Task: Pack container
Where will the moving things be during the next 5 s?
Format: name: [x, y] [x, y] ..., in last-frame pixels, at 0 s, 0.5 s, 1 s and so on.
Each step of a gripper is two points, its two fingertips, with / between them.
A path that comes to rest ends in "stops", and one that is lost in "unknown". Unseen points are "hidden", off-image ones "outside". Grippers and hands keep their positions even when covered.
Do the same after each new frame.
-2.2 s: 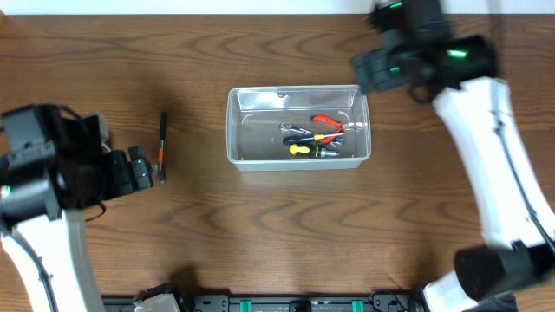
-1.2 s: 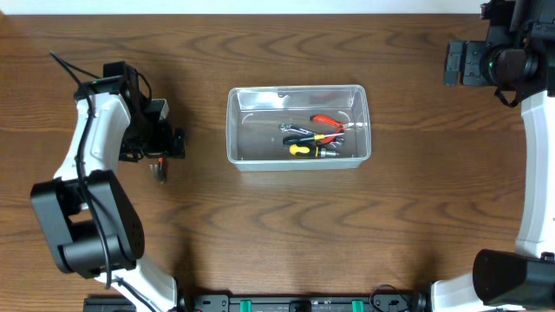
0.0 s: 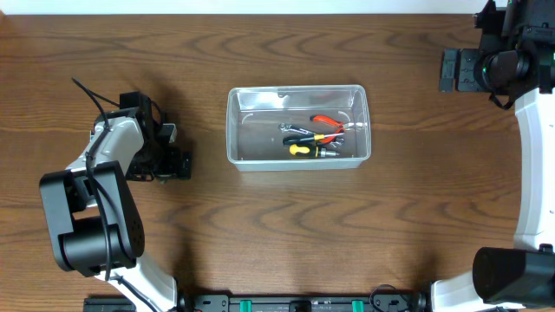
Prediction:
small black-handled hammer: [161, 149] hidden hidden hidden hidden hidden [235, 73] [264, 93] [305, 124] [307, 134] [305, 137]
robot's left gripper: [150, 177]/[188, 176] [154, 178]/[182, 177] [160, 180]/[178, 179] [162, 180]/[176, 179] [166, 180]/[172, 179] [167, 180]/[170, 180] [177, 129]/[180, 129] [272, 114]/[273, 116] [267, 140]/[269, 147] [259, 127]/[271, 153] [101, 90]/[158, 103]

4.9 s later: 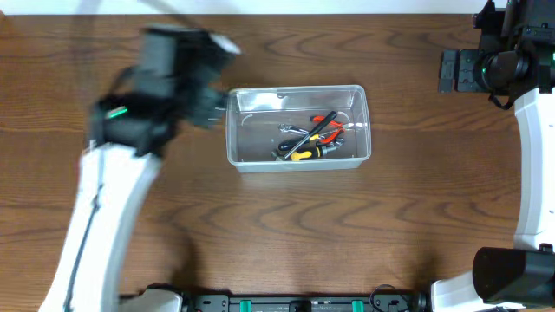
blue and white box: hidden [101, 166] [101, 166] [101, 166] [101, 166] [101, 166] [101, 166] [102, 167] [125, 118] hidden [279, 147]
robot's left gripper: [156, 67]/[203, 95] [48, 155]/[99, 139] [72, 151]/[116, 144] [87, 168]/[127, 163] [93, 172]/[122, 168] [100, 171]/[115, 169] [104, 171]/[112, 170] [106, 171]/[110, 170] [132, 103]/[137, 104] [275, 121]/[276, 126] [284, 149]/[285, 153]
robot's right gripper: [441, 72]/[495, 73] [441, 72]/[494, 73] [441, 76]/[494, 75] [443, 82]/[496, 81] [443, 82]/[496, 81] [443, 83]/[496, 82] stops

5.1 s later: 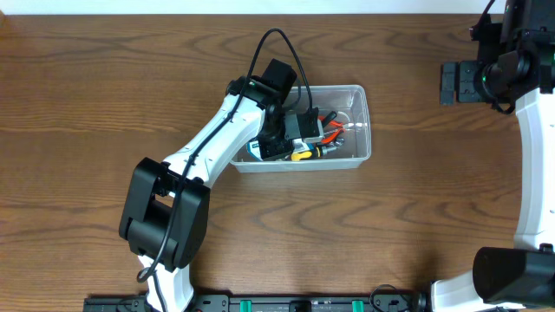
robot's left gripper: [284, 145]/[287, 156] [282, 132]/[288, 157] [265, 110]/[277, 139] [200, 67]/[244, 93] [135, 102]/[186, 107] [129, 184]/[184, 189] [126, 211]/[181, 215] stops
robot's right gripper: [442, 87]/[495, 86] [442, 87]/[495, 86] [442, 87]/[495, 86] [426, 45]/[476, 43] [405, 75]/[453, 73] [413, 160]/[465, 162] [420, 208]/[473, 211] [419, 213]/[472, 216] [421, 193]/[474, 195] [394, 178]/[442, 172] [395, 177]/[444, 170]

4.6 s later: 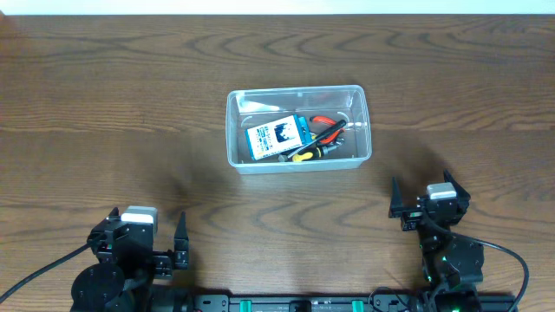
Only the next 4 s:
robot's left gripper: [126, 211]/[181, 215] [126, 211]/[181, 215] [126, 211]/[181, 215] [153, 211]/[203, 223] [165, 169]/[213, 180] [164, 174]/[210, 181] stops

